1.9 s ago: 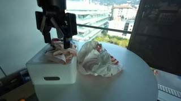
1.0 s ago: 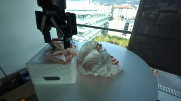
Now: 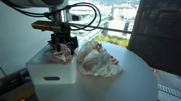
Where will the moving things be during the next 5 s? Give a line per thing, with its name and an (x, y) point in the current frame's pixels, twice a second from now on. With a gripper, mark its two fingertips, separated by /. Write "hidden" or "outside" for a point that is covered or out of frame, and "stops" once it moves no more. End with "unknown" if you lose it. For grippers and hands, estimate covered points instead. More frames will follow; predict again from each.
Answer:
crumpled beige cloth: (61, 53) (61, 53) (62, 53) (62, 53) (63, 52) (66, 43) (76, 27) (90, 34) (92, 43) (92, 52) (90, 55)
gripper: (73, 54)/(60, 52) (70, 54)/(57, 53) (68, 54)/(56, 53) (67, 56)/(59, 56) (64, 56)/(61, 55) (66, 42)/(64, 42) (75, 26)/(73, 26) (89, 32)/(87, 32) (91, 43)/(89, 42) (91, 49)/(89, 49) (86, 52)/(84, 51)

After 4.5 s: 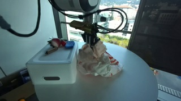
crumpled beige cloth: (92, 53) (90, 56) (87, 58) (90, 58) (95, 57) (98, 60) stops
white and red plastic bag: (98, 60) (98, 60) (98, 60) (99, 60) (101, 60) (103, 61) stops
gripper: (91, 50)/(89, 49) (85, 52)/(83, 51) (85, 55)/(83, 54) (90, 55)/(89, 54) (96, 54)/(95, 53) (102, 59)/(101, 59) (103, 61)/(99, 60) (98, 52)/(89, 50) (82, 47)/(72, 46) (69, 44)/(60, 45) (68, 39)/(59, 42)

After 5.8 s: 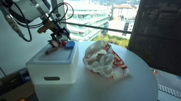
blue sponge: (70, 44) (70, 44) (70, 44) (70, 44) (71, 43) (71, 40) (73, 38) (79, 38) (85, 38) (91, 39) (94, 43)
white ribbed storage box: (53, 63) (53, 63) (53, 63) (53, 63) (55, 62) stops
gripper: (70, 39)/(62, 43) (73, 42)/(65, 45) (74, 44)/(65, 46) (75, 45)/(66, 48) (74, 46)/(68, 48) (71, 46)/(69, 47) (72, 44)/(71, 45) (79, 40)/(77, 41) (82, 43)/(80, 42) (84, 44)/(82, 43) (88, 49)/(87, 48)

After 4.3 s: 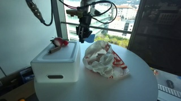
blue sponge: (89, 38) (93, 42) (97, 45) (92, 55) (88, 60) stops
gripper: (83, 43)/(81, 42) (87, 47)/(85, 46) (90, 49)/(88, 48) (93, 49)/(89, 46) (91, 47)/(85, 42) (77, 44)/(70, 42) (69, 40)/(60, 41) (65, 36)/(56, 37) (63, 39)/(53, 41) (64, 42)/(54, 43) (63, 46)/(56, 46)

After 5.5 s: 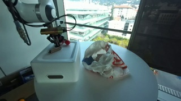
plush radish with green leaves: (60, 40) (60, 40) (61, 39) (62, 39) (62, 39) (62, 38) (62, 38) (64, 35) (70, 28) (87, 27) (98, 39)
gripper: (60, 46)/(57, 46) (62, 46)/(54, 47) (60, 43)/(49, 45) (64, 39)/(55, 43) (65, 38)/(57, 43) (66, 36)/(58, 40) (65, 38)/(61, 40) (63, 36)/(61, 36) (70, 22)/(68, 23) (87, 22)/(85, 22) (98, 36)/(97, 36)

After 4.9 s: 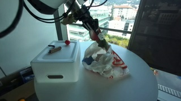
plush radish with green leaves: (98, 38) (97, 44) (93, 43) (95, 47) (98, 53) (97, 56) (92, 59) (90, 59) stops
gripper: (98, 34)/(96, 34) (96, 41)/(95, 41) (92, 40)/(91, 39) (95, 44)/(94, 44) (100, 52)/(98, 51) (101, 55)/(98, 53) (100, 44)/(93, 44) (83, 37)/(75, 38) (74, 40)/(65, 40) (70, 43)/(59, 44) (72, 44)/(62, 46)

